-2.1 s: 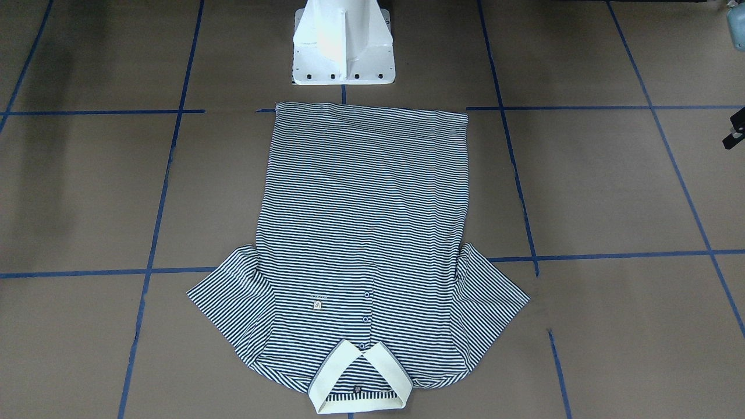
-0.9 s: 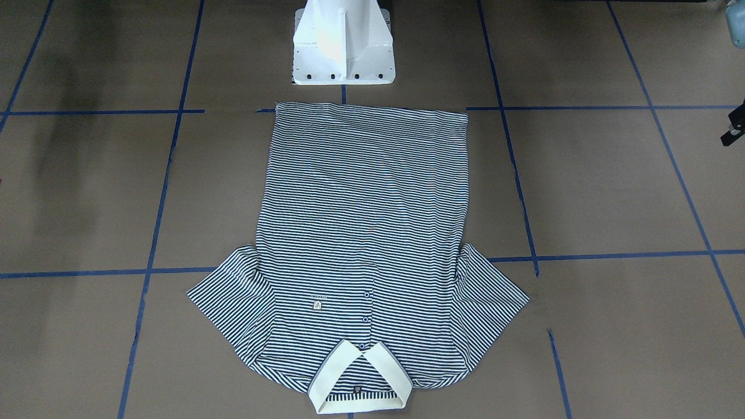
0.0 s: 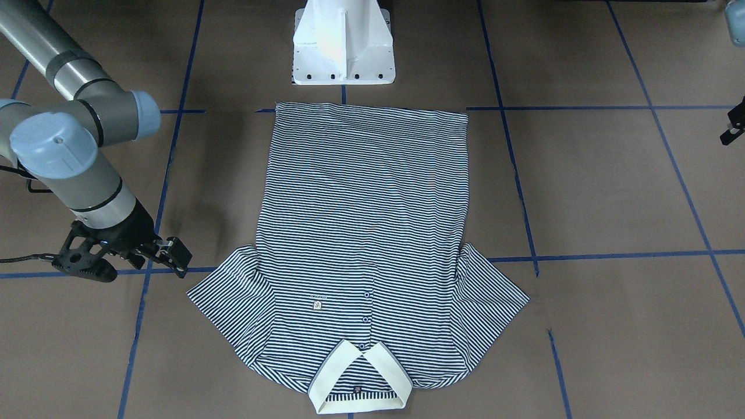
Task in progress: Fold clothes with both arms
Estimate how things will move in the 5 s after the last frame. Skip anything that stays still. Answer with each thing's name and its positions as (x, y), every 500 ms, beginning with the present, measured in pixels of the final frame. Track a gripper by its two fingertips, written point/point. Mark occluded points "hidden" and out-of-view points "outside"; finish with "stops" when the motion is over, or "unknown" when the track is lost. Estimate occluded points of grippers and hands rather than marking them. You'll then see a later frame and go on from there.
robot's left gripper: outside/(724, 143) outside/(724, 143) outside/(724, 142) outside/(724, 142) outside/(724, 142) outside/(724, 142) outside/(724, 142) outside/(717, 139) (725, 172)/(682, 156) (613, 237)/(573, 230) (562, 291)/(524, 291)
robot's right gripper: (181, 273)/(141, 266) (196, 296)/(162, 288) (204, 301)/(173, 292) (207, 299)/(181, 291) (197, 296)/(193, 295) (231, 298)/(231, 298) (285, 322)/(285, 322) (296, 332)/(295, 332) (315, 333)/(281, 320) (283, 288)/(243, 277) (244, 251)/(206, 243)

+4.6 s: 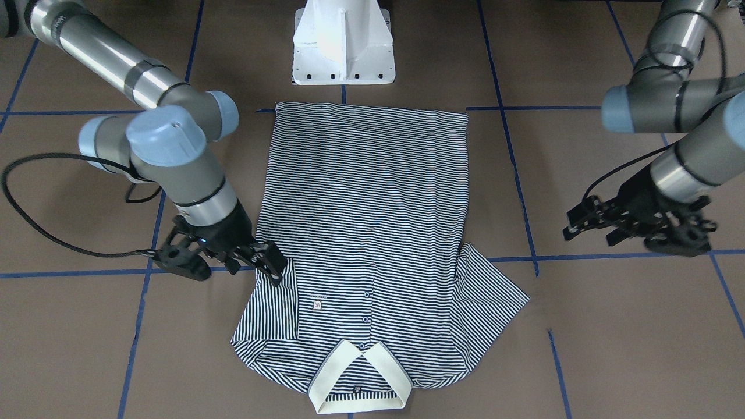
robot's left gripper: (599, 248)/(559, 243) (559, 295)/(521, 295) (535, 301)/(508, 301) (529, 299)/(508, 298) (528, 299)/(511, 298) (517, 301)/(517, 301) (491, 299)/(490, 299) (440, 292)/(439, 292) (425, 300)/(424, 300) (433, 293)/(416, 294) (455, 245)/(424, 243)
robot's right gripper: (272, 278)/(233, 268) (243, 250)/(206, 242) (242, 250)/(204, 241) (240, 252)/(203, 243) (240, 252)/(204, 243) (241, 252)/(205, 244) (243, 252)/(206, 243) (242, 252)/(205, 243) (243, 252)/(206, 243) (249, 246)/(212, 238) (293, 165)/(258, 155)

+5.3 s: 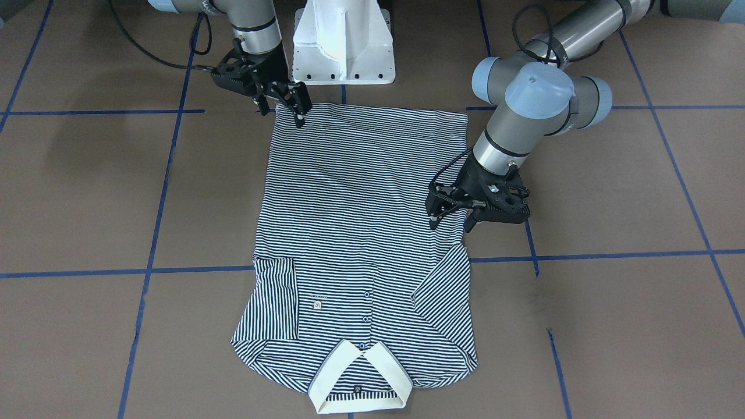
robot's left gripper: (463, 232)/(431, 229) (465, 226)/(434, 223) (466, 226)/(433, 223) (469, 226)/(436, 223) (472, 226)/(439, 223) (477, 225)/(445, 222) (478, 224)/(446, 222) (479, 222)/(446, 220) (474, 182)/(441, 180) (473, 129)/(442, 129) (473, 119)/(444, 120)
robot's right gripper: (301, 127)/(268, 116) (294, 107)/(272, 95) (291, 108)/(272, 95) (290, 111)/(274, 100) (287, 115)/(273, 105) (287, 115)/(275, 106) (286, 114)/(275, 107) (282, 108)/(282, 108) stops

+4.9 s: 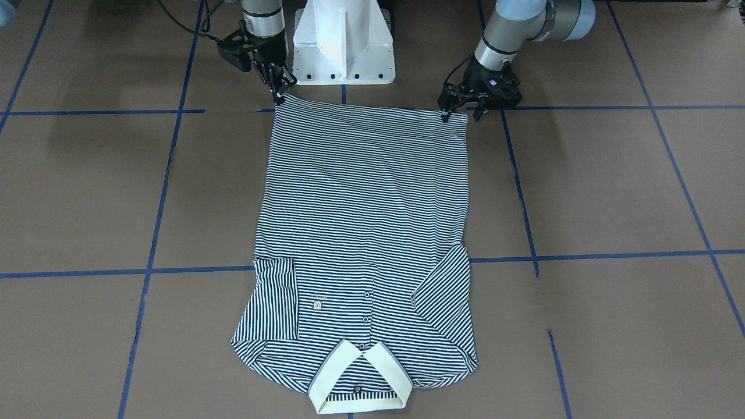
striped polo shirt: (361, 255) (361, 255) (361, 255) (360, 254) (359, 253) (358, 251) (358, 248) (357, 244) (357, 248) (360, 267) (361, 273)
robot's left gripper: (473, 120)/(444, 121) (473, 121)/(448, 123) (475, 120)/(453, 122) (471, 120)/(455, 121) (463, 120)/(462, 120) (447, 103)/(447, 103) (432, 79)/(431, 79) (431, 69)/(431, 70) (441, 120)/(441, 120) (465, 210)/(464, 210) (483, 269)/(482, 270)
robot's right gripper: (281, 104)/(280, 104) (281, 104)/(281, 104) (282, 104)/(281, 103) (282, 103)/(282, 103) (282, 103)/(282, 103) (275, 101)/(274, 100) (249, 98)/(249, 97) (252, 96)/(251, 95) (255, 152)/(254, 152) (234, 239)/(233, 238) (242, 304)/(241, 304)

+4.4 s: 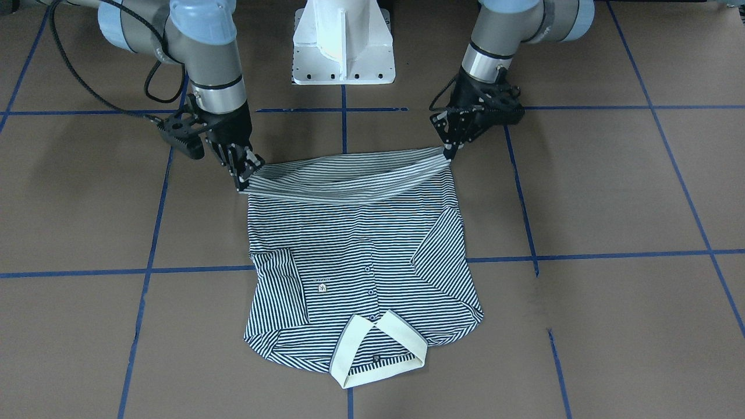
striped polo shirt: (360, 267) (360, 272) (361, 278) (362, 283) stops
robot's left gripper: (460, 197)/(459, 197) (482, 265)/(481, 265) (486, 285)/(485, 285) (485, 294)/(484, 294) (488, 300)/(487, 301) (485, 302)/(485, 302) (483, 300)/(482, 300) (479, 281)/(478, 281) (486, 271)/(486, 271) (490, 283)/(490, 283) (490, 295)/(489, 295)
robot's right gripper: (235, 226)/(234, 226) (240, 299)/(239, 299) (243, 315)/(242, 314) (245, 321)/(244, 321) (241, 328)/(240, 328) (247, 333)/(244, 331) (250, 333)/(249, 332) (244, 305)/(243, 304) (242, 296)/(241, 296) (242, 317)/(241, 316) (239, 331)/(238, 330)

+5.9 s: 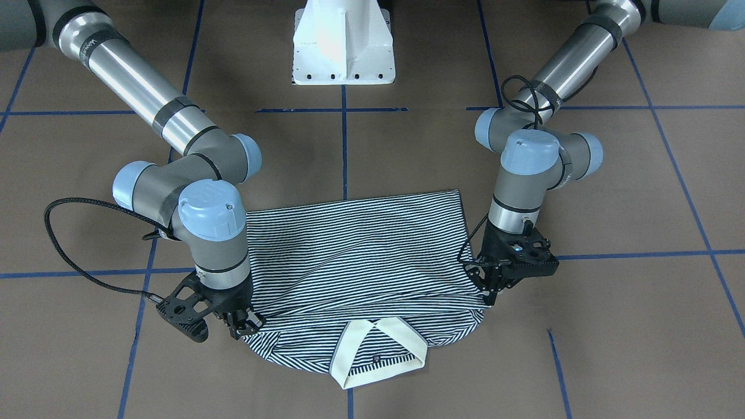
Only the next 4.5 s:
robot's left gripper: (487, 304)/(487, 304) (486, 305)/(485, 305) (485, 306)/(483, 306) (493, 306)/(476, 307) (501, 311)/(480, 311) (507, 302)/(485, 300) stops
robot's right gripper: (239, 338)/(239, 337) (240, 340)/(240, 339) (242, 341)/(239, 339) (251, 349)/(229, 333) (239, 354)/(216, 336) (240, 273)/(219, 257) (254, 233)/(234, 218) (261, 228)/(241, 213) (260, 226)/(244, 214) (253, 219)/(253, 219)

